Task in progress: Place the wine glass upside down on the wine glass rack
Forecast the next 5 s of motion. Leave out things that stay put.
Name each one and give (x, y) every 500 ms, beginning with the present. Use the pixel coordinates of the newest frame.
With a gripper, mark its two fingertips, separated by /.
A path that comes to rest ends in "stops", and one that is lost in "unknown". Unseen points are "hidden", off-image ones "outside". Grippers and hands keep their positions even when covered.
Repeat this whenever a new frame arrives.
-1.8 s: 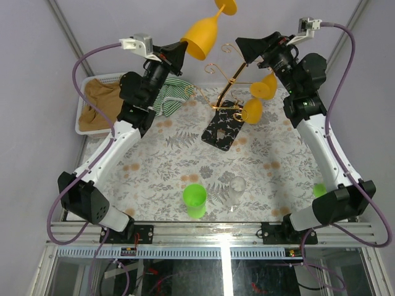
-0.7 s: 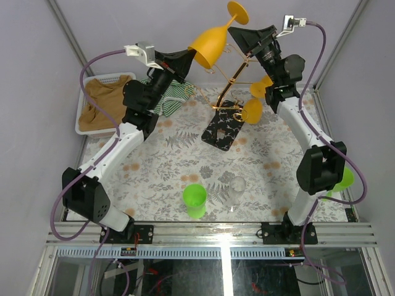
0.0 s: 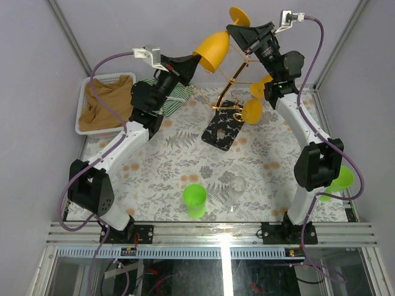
yellow wine glass: (217, 44) (219, 44) (221, 45) (220, 47) (232, 56) (246, 69) (261, 99) (259, 123) (252, 140) (244, 141) (242, 138)
robot's left gripper: (200, 55)/(200, 55) (203, 57)/(203, 57) (204, 55)/(204, 55) (203, 56)/(204, 56) (191, 57)/(210, 64) (167, 63)/(191, 67) (168, 66)/(191, 70) (169, 68)/(192, 72) stops
robot's right gripper: (228, 26)/(228, 27) (228, 25)/(228, 26) (227, 26)/(228, 26) (228, 27)/(228, 27) (232, 28)/(232, 28) (250, 49)/(250, 49) (265, 84)/(266, 84) (259, 123)/(260, 123) (252, 125)/(252, 125) (242, 127)/(243, 126) (240, 126)/(240, 126)

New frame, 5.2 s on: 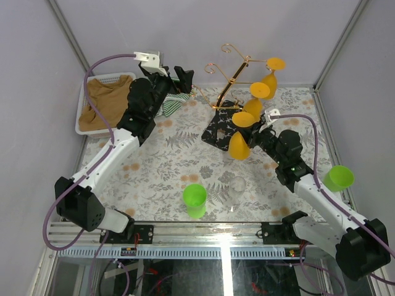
yellow wine glass: (241, 137) (235, 134) (236, 129) (241, 125) (246, 123) (250, 120) (257, 120) (265, 120) stops
gold wine glass rack: (227, 104) (227, 104) (229, 102) (231, 100) (233, 100) (235, 100) (238, 101) stops
yellow wine glass: (270, 80) (270, 80) (268, 75) (267, 72) (265, 69) (263, 68) (262, 67) (262, 66) (262, 66) (259, 66) (256, 66)
yellow wine glass: (255, 104) (255, 104) (258, 100) (260, 97) (262, 94) (263, 93) (266, 92) (268, 92) (269, 92) (267, 91) (265, 90)
robot's left gripper: (170, 68)/(193, 71) (170, 66)/(193, 69) (168, 66)/(191, 68) (168, 66)/(190, 69) (168, 66)/(190, 69) (169, 67)/(191, 69) (171, 68)/(193, 70) (172, 68)/(194, 70) (174, 68)/(195, 70) (195, 70)/(211, 75) (218, 87)/(228, 98)
robot's right gripper: (239, 126)/(239, 125) (232, 123)/(233, 123) (236, 118)/(236, 117) (242, 114)/(243, 113) (246, 110)/(247, 109) (252, 108)/(253, 108) (262, 108)/(263, 108) (271, 108)/(272, 108) (274, 108)/(274, 108) (271, 107)/(272, 107) (270, 107)/(270, 107)

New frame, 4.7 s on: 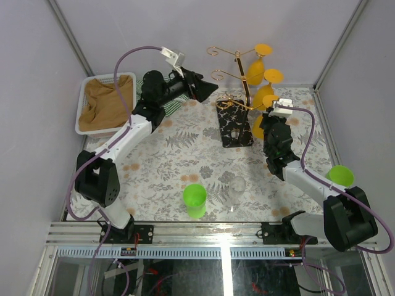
yellow wine glass: (264, 119) (263, 120) (262, 121) (257, 125) (251, 130) (241, 130) (233, 125) (226, 123) (222, 122) (219, 122) (216, 120)
robot's left gripper: (205, 77)/(218, 85) (220, 93)/(230, 104) (218, 97)/(229, 108) (216, 97)/(228, 107) (213, 86)/(226, 97) (210, 85)/(224, 96) (206, 83)/(221, 94) (203, 82)/(219, 93) (202, 85)/(218, 95) (201, 86)/(218, 96) (201, 89)/(218, 99)
robot's right gripper: (271, 107)/(271, 107) (269, 107)/(269, 107) (268, 108)/(268, 108) (260, 113)/(261, 113) (250, 117)/(251, 117) (240, 119)/(241, 119) (231, 112)/(231, 111) (223, 110)/(224, 110) (218, 111)/(219, 111) (215, 113)/(219, 111) (213, 115)/(218, 111)

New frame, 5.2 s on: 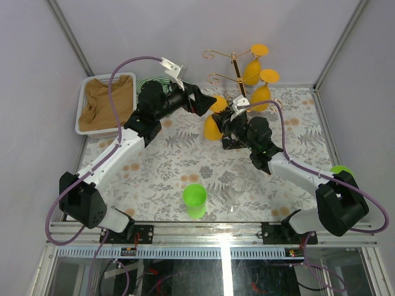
robot's left gripper: (201, 89)/(218, 99) (201, 90)/(217, 99) (201, 90)/(217, 100) (193, 86)/(212, 93) (168, 63)/(193, 65) (168, 70)/(192, 70) (170, 72)/(193, 72) (175, 70)/(197, 70) (171, 69)/(193, 68) (175, 69)/(196, 69) (183, 71)/(203, 75)
robot's right gripper: (212, 115)/(217, 112) (210, 118)/(215, 114) (215, 124)/(220, 120) (225, 125)/(232, 121) (258, 95)/(271, 94) (270, 72)/(284, 71) (311, 112)/(327, 116) (309, 122)/(325, 127) (306, 139)/(321, 144) (304, 139)/(319, 145) (300, 135)/(313, 140)

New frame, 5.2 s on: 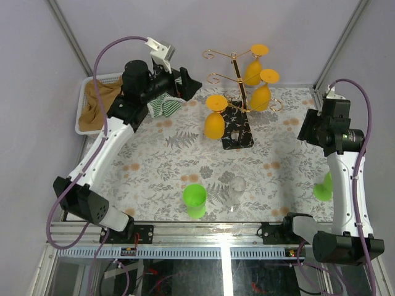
robot's left gripper: (185, 74)/(203, 84) (217, 92)/(228, 110) (230, 127)/(239, 145) (229, 158)/(238, 179) (227, 166)/(236, 182) (229, 164)/(237, 180) (238, 144)/(247, 163) (229, 103)/(243, 119) (211, 99)/(227, 113) (208, 98)/(224, 111) (207, 97)/(223, 111)
robot's right gripper: (302, 135)/(316, 139) (310, 121)/(324, 126) (316, 113)/(332, 118) (315, 108)/(330, 113) (315, 109)/(331, 114) (314, 110)/(330, 114) (308, 142)/(324, 146) (315, 148)/(330, 153) (325, 158)/(339, 164) (320, 166)/(333, 171) (325, 169)/(337, 174)

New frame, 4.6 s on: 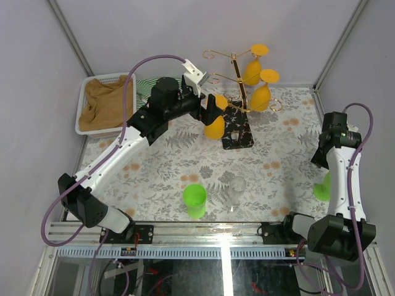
green wine glass: (335, 182) (334, 182) (351, 159) hidden (351, 70) (313, 31) (276, 33) (252, 36) (242, 41) (240, 42) (236, 47)
robot's left gripper: (208, 98)/(224, 111) (207, 98)/(223, 111) (208, 93)/(224, 106) (199, 73)/(216, 80) (214, 56)/(225, 57) (230, 47)/(235, 43) (236, 42)/(239, 33) (232, 41)/(236, 30) (232, 36)/(234, 30) (230, 34)/(231, 28) (225, 27)/(225, 27)
robot's right gripper: (321, 167)/(333, 172) (326, 171)/(334, 175) (335, 167)/(335, 167) (362, 101)/(362, 101) (342, 58)/(342, 58) (306, 42)/(306, 42) (269, 44)/(269, 44) (249, 48)/(249, 48) (240, 56)/(240, 56) (235, 61)/(235, 61) (234, 72)/(234, 72)

